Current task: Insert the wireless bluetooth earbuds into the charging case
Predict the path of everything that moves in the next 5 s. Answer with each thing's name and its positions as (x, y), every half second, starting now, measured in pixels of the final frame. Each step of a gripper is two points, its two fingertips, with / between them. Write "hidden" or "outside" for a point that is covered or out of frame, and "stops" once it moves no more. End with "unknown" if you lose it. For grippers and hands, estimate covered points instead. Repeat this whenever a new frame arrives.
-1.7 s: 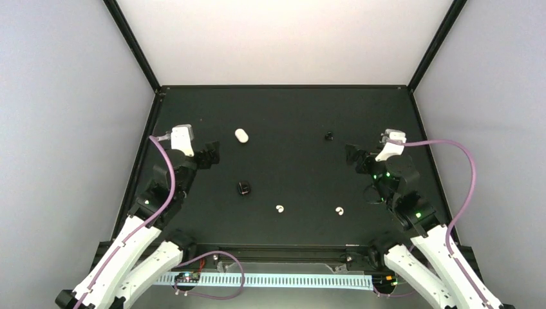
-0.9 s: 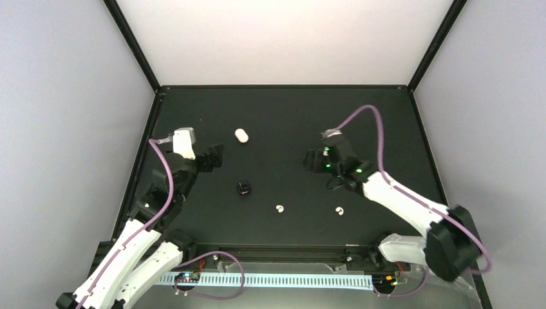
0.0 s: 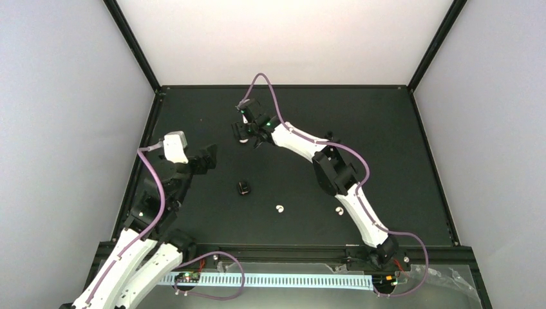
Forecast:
white charging case: (241, 135) (241, 135) (241, 135) (241, 135) (270, 151) (291, 171) (294, 176) (294, 176) (294, 173) (294, 171) (293, 168)
left gripper: (216, 145)/(216, 166) (216, 145)/(216, 166) (215, 145)/(215, 166) (215, 145)/(215, 166) (215, 145)/(215, 166) (219, 146)/(218, 167) (223, 146)/(221, 166) (224, 147)/(223, 166) (232, 150)/(228, 167) (240, 153)/(234, 168) (248, 157)/(239, 169)
right gripper: (238, 143)/(233, 125) (239, 143)/(233, 127) (239, 143)/(234, 128) (240, 143)/(235, 130) (268, 162)/(263, 148) (290, 182)/(284, 167) (293, 177)/(291, 160) (293, 181)/(288, 165) (293, 180)/(290, 166) (293, 179)/(292, 166) (293, 178)/(294, 166)

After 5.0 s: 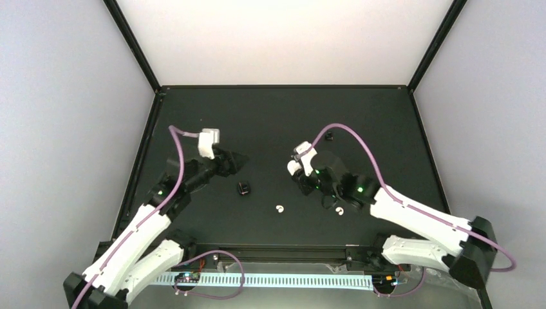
white charging case: (293, 168) (290, 174) (286, 179) (282, 183) (280, 179) (275, 168) (266, 167) (262, 178) (258, 189) (258, 190) (254, 191)
left gripper: (248, 157)/(240, 169) (261, 165)/(255, 176) (274, 173)/(270, 182) (284, 179)/(282, 188) (281, 175)/(279, 184) (273, 165)/(272, 174) (262, 164)/(261, 176) (258, 174)/(257, 187) (255, 184)/(254, 197) (253, 185)/(252, 199) (249, 188)/(249, 201)
right gripper: (293, 178)/(294, 166) (289, 181)/(291, 171) (284, 185)/(287, 176) (281, 189)/(284, 180) (282, 186)/(288, 177) (287, 177)/(297, 173) (289, 171)/(315, 143) (275, 182)/(296, 153) (262, 191)/(279, 160) (271, 177)/(292, 150) (294, 176)/(311, 155)

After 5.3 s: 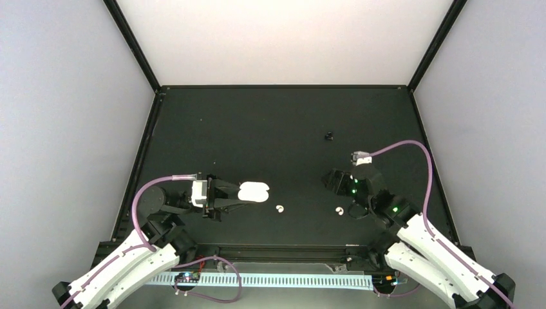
white earbud: (340, 210) (340, 210) (340, 210) (337, 212) (333, 215) (332, 216) (331, 217) (327, 217) stops
right gripper: (322, 181)/(330, 170) (333, 192)/(343, 178) (330, 200)/(340, 187) (326, 204)/(337, 189) (324, 205)/(334, 190) (321, 210)/(327, 193) (321, 217)/(325, 199) (314, 216)/(320, 199) (310, 215)/(314, 196) (310, 214)/(311, 194) (312, 217)/(312, 199)

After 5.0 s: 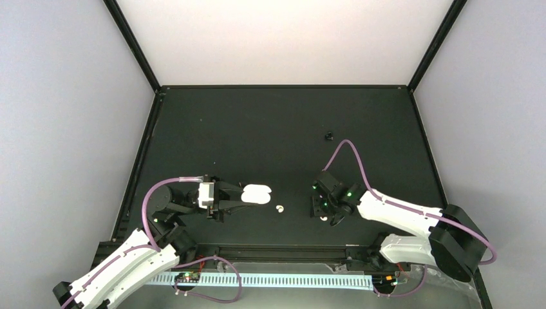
white charging case: (256, 194) (256, 194) (256, 194) (256, 194) (256, 194) (256, 194) (256, 194) (256, 194) (260, 197) (262, 200) (264, 203)
white earbud: (323, 217) (325, 217) (325, 217) (325, 217) (325, 217) hidden hidden hidden (288, 213) (284, 213) hidden
left gripper: (252, 190)/(251, 203) (252, 190)/(251, 203) (252, 190)/(251, 203) (252, 190)/(251, 203) (252, 190)/(251, 203) (252, 190)/(251, 203) (252, 190)/(251, 203) (252, 190)/(251, 204) (256, 193)/(255, 206) (259, 197)/(257, 209) (261, 200)/(258, 212)
right gripper: (312, 217)/(312, 199) (319, 219)/(317, 205) (320, 219)/(317, 206) (318, 219)/(316, 206) (317, 219)/(315, 207) (318, 219)/(317, 209) (321, 219)/(320, 212) (320, 217)/(319, 211) (299, 217)/(299, 211) (282, 214)/(282, 209) (271, 210)/(271, 205)

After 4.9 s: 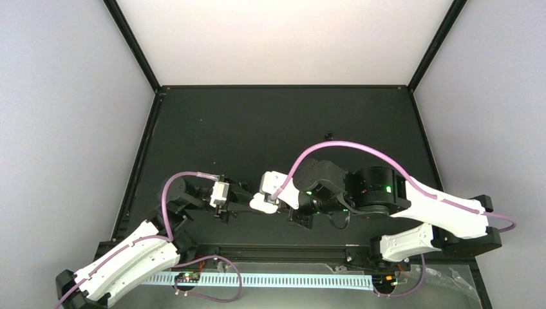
white charging case: (264, 203) (264, 204) (264, 205) (264, 206) (264, 206) (264, 206) (261, 203) (256, 198) stops
left gripper: (261, 200)/(258, 212) (261, 200)/(258, 213) (261, 200)/(258, 213) (261, 201)/(258, 213) (261, 201)/(258, 213) (261, 200)/(258, 212) (258, 197)/(255, 210) (253, 193)/(251, 206) stops
right gripper: (271, 210)/(271, 205) (268, 211)/(268, 206) (265, 210)/(265, 205) (264, 210)/(264, 204) (271, 208)/(272, 201) (282, 205)/(285, 196) (288, 205)/(300, 185) (270, 206)/(285, 177) (256, 203)/(273, 171) (255, 196)/(273, 164) (258, 191)/(278, 159)

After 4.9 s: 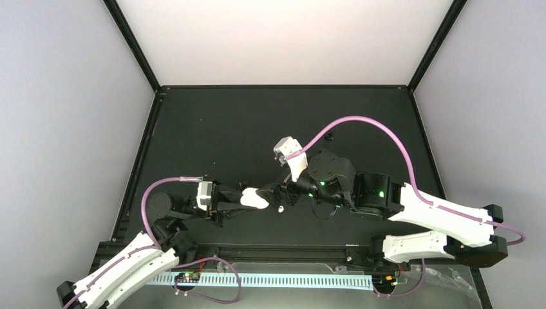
right gripper: (256, 192)/(276, 159) (270, 184)/(294, 157) (275, 194)/(289, 172) (281, 204)/(283, 187) (283, 209)/(278, 195) (282, 206)/(277, 193) (282, 206)/(276, 191) (280, 209)/(273, 195) (278, 213)/(271, 200) (276, 217)/(271, 208) (280, 214)/(276, 206)

